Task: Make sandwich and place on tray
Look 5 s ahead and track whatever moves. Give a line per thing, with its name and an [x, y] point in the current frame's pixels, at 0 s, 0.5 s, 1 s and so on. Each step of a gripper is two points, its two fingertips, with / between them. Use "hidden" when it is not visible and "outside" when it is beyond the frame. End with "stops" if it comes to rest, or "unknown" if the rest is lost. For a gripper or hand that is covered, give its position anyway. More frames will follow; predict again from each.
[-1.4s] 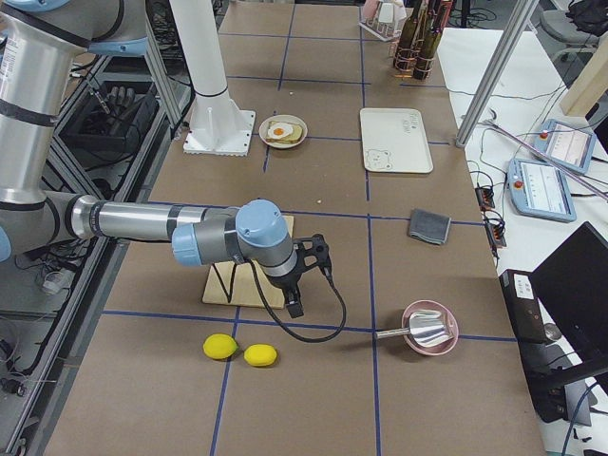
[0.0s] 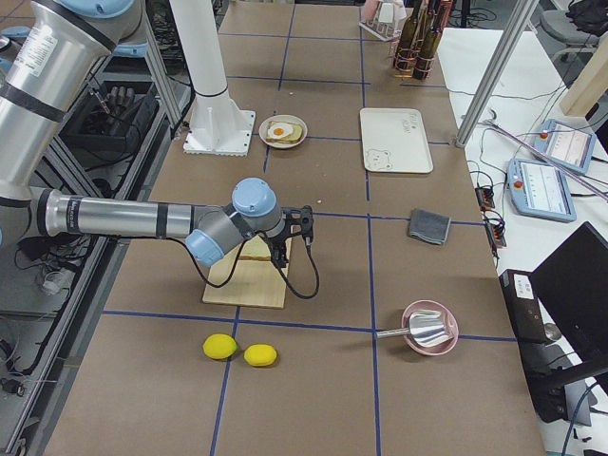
plain bread slice: [256, 249] [256, 249] [256, 249] [255, 248] [255, 246] [254, 239] [253, 199] hidden hidden [283, 125] [283, 125]
left gripper: [282, 269]/[282, 260] [273, 271]/[274, 261] [265, 273]/[266, 261] [261, 270]/[262, 259] [259, 265]/[260, 257] [258, 254]/[259, 248] [262, 211]/[262, 205] [282, 171]/[282, 165] [285, 155]/[285, 149] [286, 143]/[286, 137] [290, 143]/[290, 136]

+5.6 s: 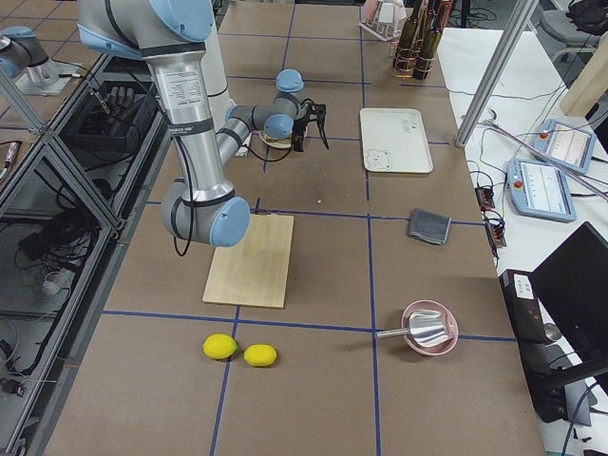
left gripper: [298, 152]/[298, 145] [321, 185]/[321, 179] [327, 234]/[327, 228] [293, 312]/[293, 305] [266, 339]/[266, 332] [250, 355]/[250, 349] [248, 358]/[248, 351] [246, 361]/[246, 353] [245, 363]/[245, 355] [244, 366]/[244, 358] [244, 370]/[244, 362]
right gripper: outside outside outside outside outside outside outside [295, 105]/[297, 101] [289, 111]/[291, 107] [284, 117]/[285, 113] [286, 117]/[286, 114]

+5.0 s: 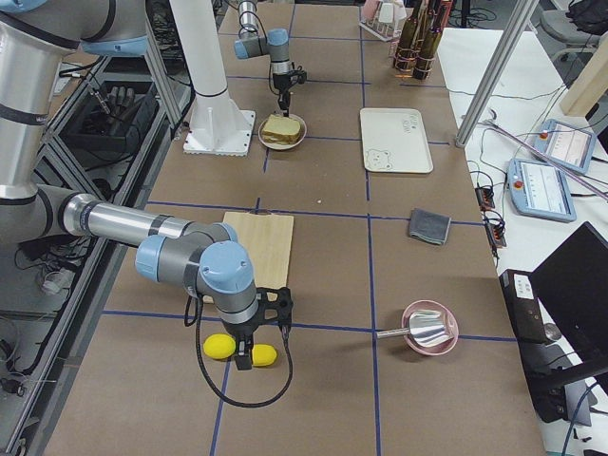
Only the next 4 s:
plain bread slice: [281, 126] [325, 125] [369, 124] [389, 128] [393, 131] stops
round white plate: [282, 132] [325, 130] [368, 127] [386, 132] stops
bread slice with fried egg: [282, 134] [325, 132] [369, 130] [388, 134] stops
right gripper: [286, 117]/[286, 114] [327, 114]/[327, 112] [367, 112]/[367, 109] [385, 115]/[385, 111] [378, 97]/[378, 93] [359, 63]/[359, 59] outside outside outside

